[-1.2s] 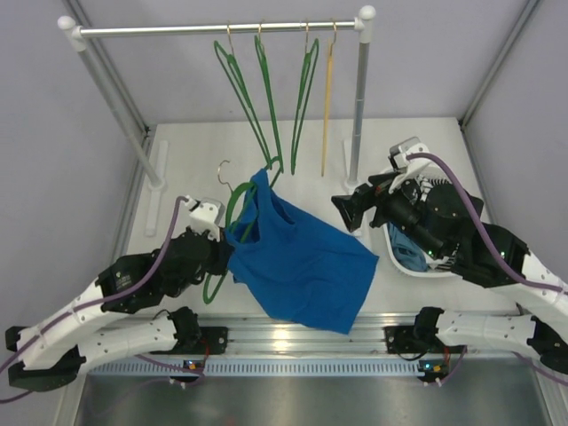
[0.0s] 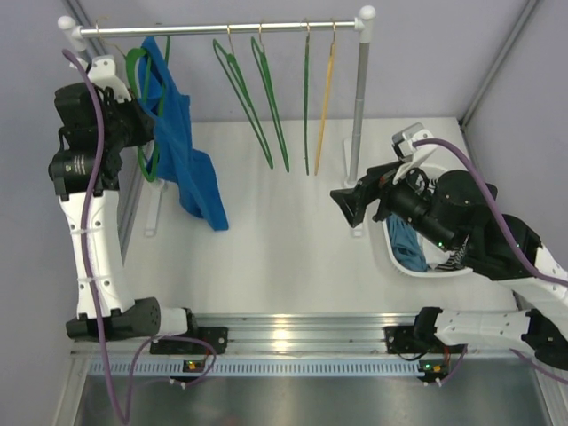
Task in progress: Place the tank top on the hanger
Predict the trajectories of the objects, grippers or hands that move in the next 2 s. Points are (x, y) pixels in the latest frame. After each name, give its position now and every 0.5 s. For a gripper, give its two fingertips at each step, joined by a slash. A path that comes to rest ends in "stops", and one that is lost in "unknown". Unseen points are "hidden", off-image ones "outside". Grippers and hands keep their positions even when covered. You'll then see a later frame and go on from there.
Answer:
blue tank top: (182, 142) (184, 137) (183, 148) (182, 159) (182, 159)
green hanger: (148, 101) (151, 92) (155, 106) (156, 115) (156, 115)
robot's left gripper: (149, 121)/(151, 120) (151, 111)/(154, 110) (150, 122)/(159, 120) (136, 118)/(159, 114) (222, 180)/(237, 183)
robot's right gripper: (332, 190)/(366, 169) (328, 191)/(363, 170) (328, 191)/(362, 170) (326, 199)/(360, 178) (333, 218)/(365, 199)

